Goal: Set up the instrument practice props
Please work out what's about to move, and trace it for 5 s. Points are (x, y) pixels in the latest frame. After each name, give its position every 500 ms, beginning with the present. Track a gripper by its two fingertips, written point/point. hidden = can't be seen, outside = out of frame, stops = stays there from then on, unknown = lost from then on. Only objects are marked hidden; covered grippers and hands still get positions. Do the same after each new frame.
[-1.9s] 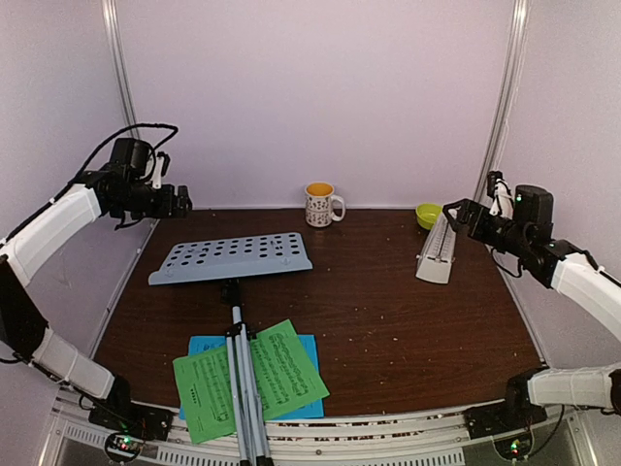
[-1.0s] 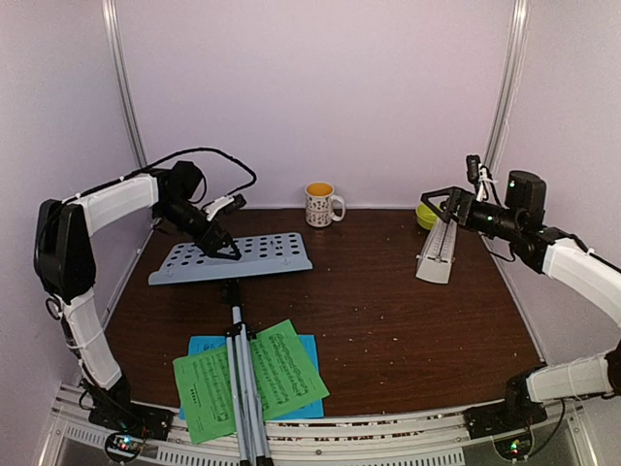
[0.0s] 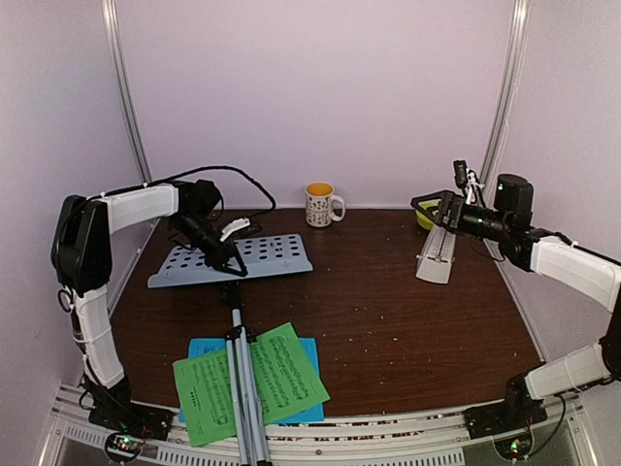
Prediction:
light blue music stand: (235, 301) (230, 283) (246, 239) (287, 203) (301, 196) (315, 190) (312, 198) (309, 207) (336, 159) (365, 120) (377, 110)
left gripper: (246, 272)/(244, 277) (242, 246)/(240, 252) (249, 205)/(245, 212) (273, 197)/(269, 207) (286, 195)/(283, 207) (298, 193)/(296, 206) (274, 141)/(280, 180) (249, 88)/(263, 153) (213, 81)/(243, 152) (204, 109)/(245, 165) (250, 148)/(278, 206)
right gripper: (410, 199)/(411, 204) (413, 191)/(414, 196) (415, 193)/(416, 198) (380, 205)/(381, 211) (337, 217)/(338, 222) (294, 228)/(295, 233) (287, 239)/(288, 244) (281, 251)/(282, 255) (309, 198)/(311, 203) (335, 156)/(337, 161) (345, 141)/(347, 146)

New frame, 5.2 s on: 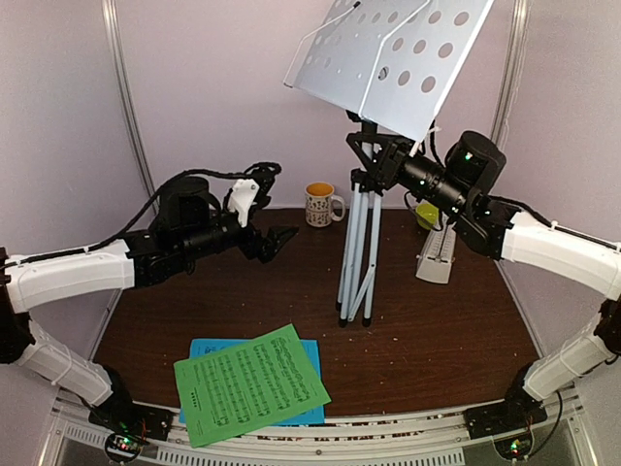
light blue music stand: (380, 109) (389, 105) (384, 115) (372, 128) (370, 130) (373, 131) (384, 126) (381, 129) (381, 125) (368, 129) (355, 137)
left gripper: (280, 168)/(298, 230) (309, 177)/(324, 238) (322, 185)/(335, 240) (346, 197)/(346, 246) (355, 214)/(351, 257) (359, 221)/(356, 257) (354, 223)/(345, 253) (357, 223)/(347, 246) (358, 216)/(348, 242) (351, 220)/(342, 240) (338, 230)/(330, 244)
right gripper: (347, 136)/(349, 142) (344, 128)/(344, 134) (350, 136)/(351, 142) (354, 145)/(356, 150) (356, 145)/(358, 151) (360, 146)/(361, 151) (366, 159)/(368, 164) (365, 161)/(369, 166) (369, 152)/(373, 157) (365, 144)/(369, 149) (355, 145)/(359, 150)

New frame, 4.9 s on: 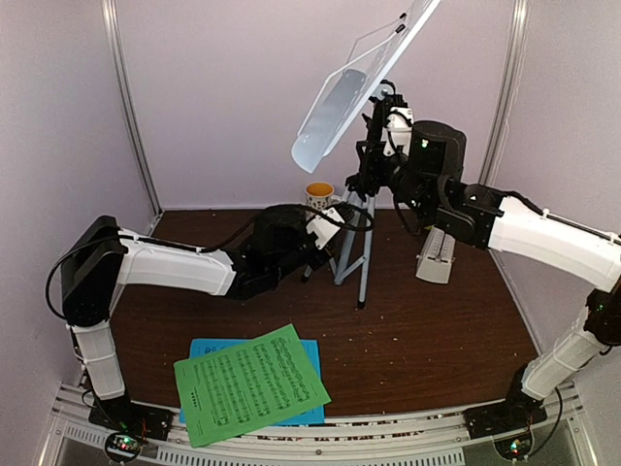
light blue music stand: (357, 136) (344, 144) (339, 146) (339, 147) (336, 148) (330, 150) (325, 128) (327, 128) (328, 129) (328, 130) (326, 137)
left gripper: (340, 228)/(332, 243) (331, 236)/(325, 249) (328, 237)/(323, 250) (326, 238)/(320, 251) (324, 238)/(319, 251) (324, 237)/(319, 250) (324, 236)/(319, 249) (324, 235)/(319, 249) (324, 234)/(319, 248) (323, 234)/(319, 248) (320, 236)/(315, 251)
right gripper: (357, 144)/(361, 149) (348, 149)/(351, 154) (343, 149)/(346, 154) (341, 151)/(344, 156) (337, 150)/(340, 155) (331, 146)/(333, 151) (325, 152)/(327, 158) (363, 196)/(365, 201) (367, 253)/(370, 259) (356, 282)/(361, 287) (358, 284)/(363, 289)

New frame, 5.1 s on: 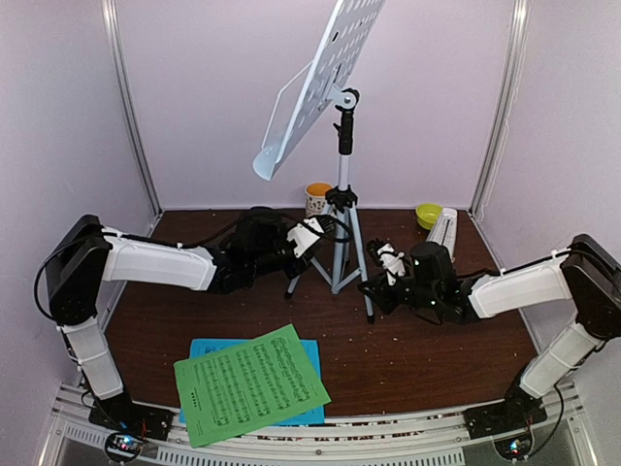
light blue music stand: (325, 139) (328, 151) (332, 150) (337, 144) (342, 144) (332, 151) (330, 153) (327, 153) (296, 146) (297, 129) (322, 123)
left gripper: (319, 237)/(314, 251) (316, 251)/(309, 269) (314, 257)/(307, 281) (316, 254)/(306, 285) (314, 254)/(300, 292) (316, 246)/(305, 285) (305, 250)/(293, 287) (291, 253)/(281, 291) (282, 248)/(271, 287) (302, 252)/(286, 286) (297, 226)/(290, 275)
right gripper: (358, 284)/(363, 289) (366, 294)/(371, 299) (368, 292)/(373, 297) (365, 284)/(370, 289) (364, 282)/(369, 287) (367, 286)/(372, 291) (372, 292)/(377, 297) (373, 294)/(378, 299) (356, 271)/(361, 276) (357, 245)/(363, 250) (365, 252)/(371, 257)

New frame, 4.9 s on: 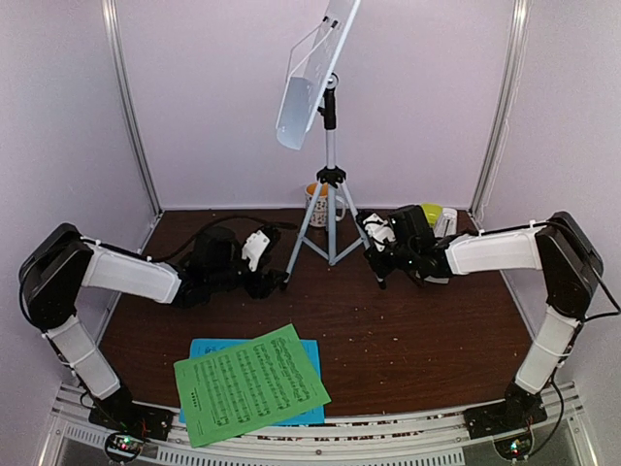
light blue music stand: (320, 123) (336, 118) (338, 118) (346, 114) (354, 110) (367, 111) (367, 112) (367, 112) (367, 112) (367, 112) (356, 109)
left gripper: (295, 226)/(287, 276) (314, 220)/(307, 269) (316, 214)/(306, 258) (322, 222)/(312, 265) (327, 230)/(318, 272) (344, 246)/(339, 290) (293, 206)/(303, 250) (316, 200)/(311, 238) (329, 198)/(322, 230) (337, 196)/(331, 224) (328, 194)/(323, 224)
right gripper: (365, 251)/(371, 256) (368, 254)/(374, 259) (369, 253)/(375, 258) (367, 250)/(374, 254) (366, 246)/(373, 250) (371, 238)/(378, 242) (374, 244)/(379, 249) (378, 251)/(384, 255) (379, 251)/(385, 255) (379, 250)/(384, 254) (374, 241)/(380, 246)

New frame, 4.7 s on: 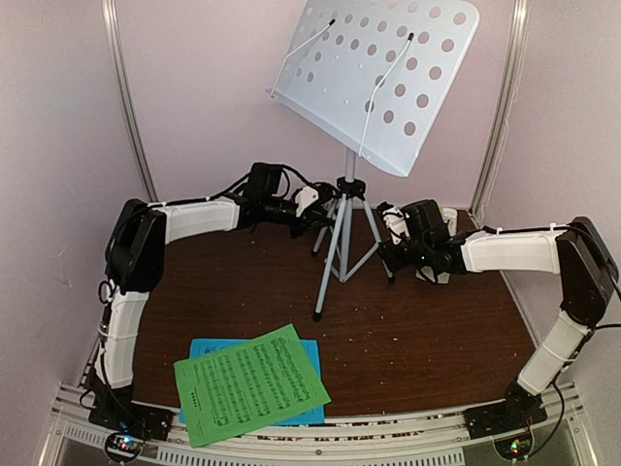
light blue music stand: (366, 112) (349, 108) (332, 103) (329, 101) (326, 100) (323, 99) (322, 100) (324, 100) (326, 100) (320, 101) (317, 104)
left gripper: (338, 195)/(333, 223) (322, 193)/(316, 225) (308, 192)/(304, 226) (307, 196)/(302, 230) (306, 200)/(300, 234) (303, 204)/(297, 239) (294, 208)/(295, 245) (297, 210)/(296, 245) (301, 214)/(297, 246) (295, 222)/(289, 255) (287, 230)/(281, 263)
right gripper: (378, 249)/(384, 253) (371, 235)/(376, 240) (359, 238)/(364, 243) (346, 250)/(351, 255) (333, 262)/(339, 267) (321, 273)/(327, 277) (319, 273)/(326, 278) (318, 274)/(325, 279) (321, 275)/(327, 279) (328, 285)/(335, 290) (333, 298)/(339, 302)

